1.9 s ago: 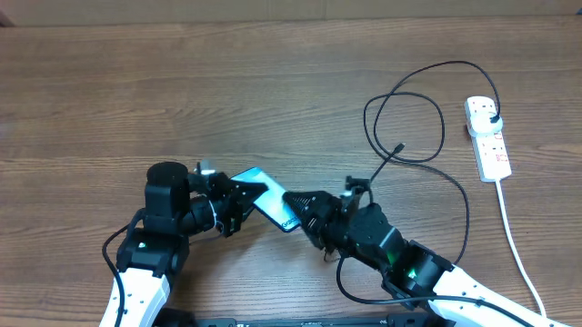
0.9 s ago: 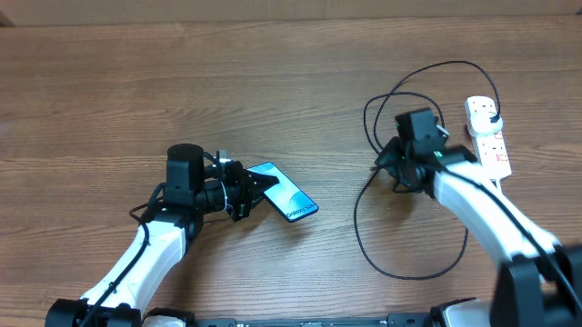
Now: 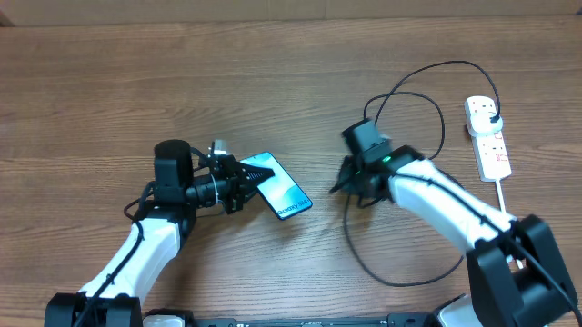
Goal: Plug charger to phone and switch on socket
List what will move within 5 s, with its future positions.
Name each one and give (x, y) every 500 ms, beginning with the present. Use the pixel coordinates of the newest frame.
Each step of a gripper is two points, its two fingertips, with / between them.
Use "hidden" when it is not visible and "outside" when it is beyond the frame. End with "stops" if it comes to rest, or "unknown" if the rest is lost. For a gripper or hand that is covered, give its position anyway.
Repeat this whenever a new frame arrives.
blue-screen smartphone: (276, 185) (258, 181) (251, 181) (251, 181) (251, 181) (251, 177) (250, 173) (257, 172) (262, 169) stops
black charger cable: (416, 166) (415, 165) (415, 165) (415, 165) (415, 165) (414, 166) (414, 167) (411, 168) (406, 167) stops
robot's left gripper: (271, 174)/(272, 173) (249, 167)/(249, 167) (249, 168)/(249, 167) (249, 168)/(249, 168) (249, 168)/(249, 168) (250, 169)/(250, 169) (251, 162)/(251, 162) (263, 153)/(263, 153) (267, 150)/(267, 150) (269, 156)/(269, 156) (269, 158)/(269, 158)
robot's right gripper: (351, 183)/(351, 183) (319, 190)/(359, 196) (314, 204)/(355, 207) (324, 182)/(364, 189) (329, 179)/(352, 184) (343, 183)/(344, 183) (336, 178)/(336, 178) (314, 239)/(314, 239) (293, 256)/(293, 256) (288, 253)/(288, 253) (287, 252)/(288, 252)

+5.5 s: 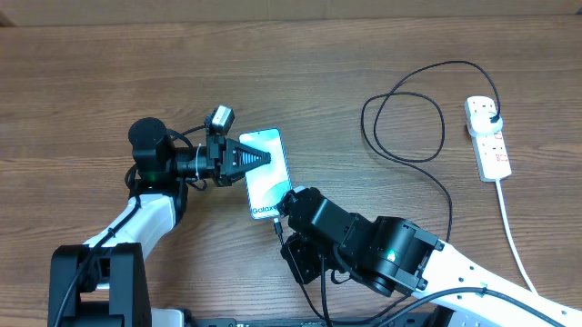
robot's right gripper: (287, 252)/(287, 252) (286, 252)/(286, 252) (287, 252)/(287, 252) (287, 252)/(287, 252) (287, 253)/(288, 253) (287, 252)/(287, 252) (284, 251)/(284, 251) (284, 244)/(284, 244) (276, 246)/(295, 236) (280, 246)/(288, 243) (280, 233)/(280, 233)

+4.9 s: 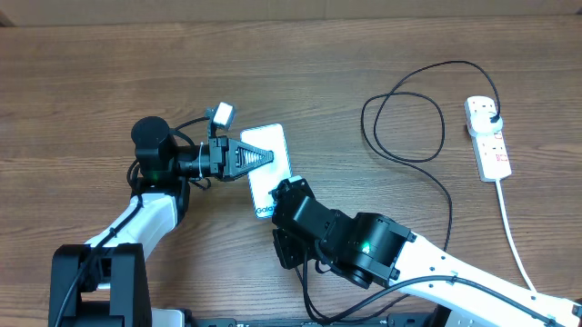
blue-screen smartphone: (266, 171) (266, 163) (279, 167) (311, 157) (289, 167) (273, 175) (274, 166) stops
robot's left gripper: (273, 157)/(273, 157) (274, 149)/(274, 149) (285, 154)/(285, 154) (318, 135)/(318, 135) (291, 157)/(291, 157) (280, 167)/(280, 167) (277, 156)/(278, 156) (271, 156)/(277, 155) (273, 157)/(278, 156) (271, 160)/(286, 155) (256, 162)/(289, 156)
robot's right gripper: (280, 235)/(281, 235) (275, 226)/(275, 226) (271, 214)/(305, 202) (342, 204)/(396, 189) (362, 202)/(418, 191) (334, 154)/(366, 158) (326, 162)/(354, 162) (325, 164)/(355, 163) (324, 163)/(353, 162) (322, 165)/(352, 163) (333, 186)/(377, 192)

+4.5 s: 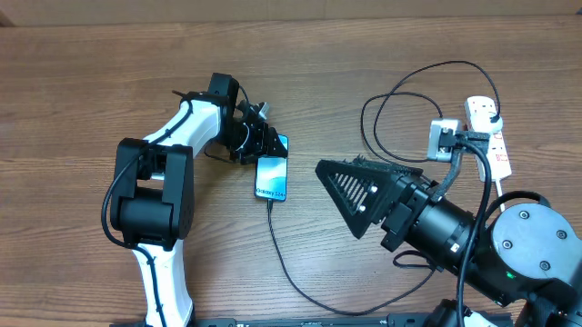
robot's left gripper: (271, 160)/(286, 155) (256, 162)/(289, 156) (254, 162)/(288, 156) (254, 162)/(287, 156) (253, 161)/(287, 156) (253, 147)/(286, 143) (249, 150)/(283, 143) (220, 145)/(265, 147) (171, 184)/(232, 189) (145, 208)/(208, 210) (144, 208)/(207, 209)
robot's right gripper: (322, 165)/(352, 163) (333, 186)/(377, 192) (337, 184)/(387, 192) (362, 168)/(389, 179) (491, 131)/(491, 131) (502, 137)/(502, 137) (513, 141)/(513, 141) (515, 141)/(515, 141) (509, 137)/(509, 137) (501, 135)/(501, 135) (498, 135)/(498, 135)

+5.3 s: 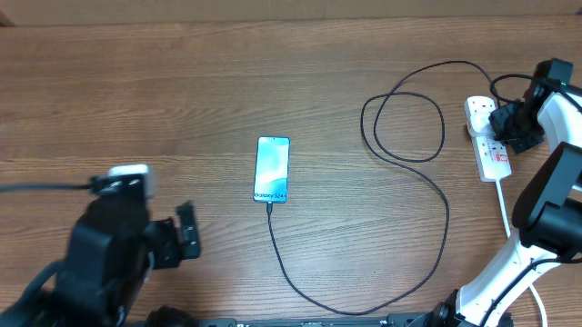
robot's left gripper: (123, 215)/(187, 208) (63, 277)/(129, 255) (47, 313)/(112, 291) outside outside outside/(101, 319) (134, 196)/(179, 189) (159, 190)/(201, 185) (163, 195)/(204, 189) stops
robot's right gripper: (495, 137)/(495, 137) (504, 117)/(504, 117) outside outside outside outside outside outside outside outside outside

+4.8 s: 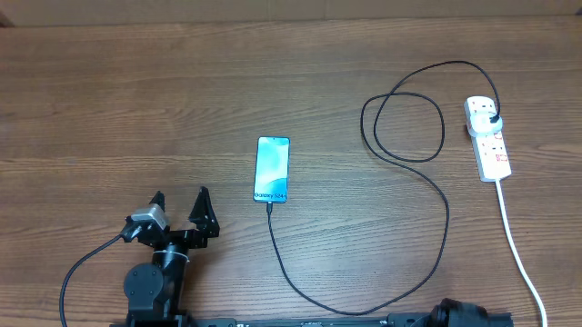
robot's left gripper: (161, 195)/(203, 189) (154, 196)/(195, 188) (151, 197)/(192, 188) (148, 196)/(193, 189) stops
robot's right gripper: outside outside (557, 214)/(558, 229) (496, 168)/(499, 185) (473, 173)/(480, 195) (468, 190)/(477, 221) (476, 183)/(484, 212) (462, 170)/(492, 185) (427, 179)/(468, 183) stops

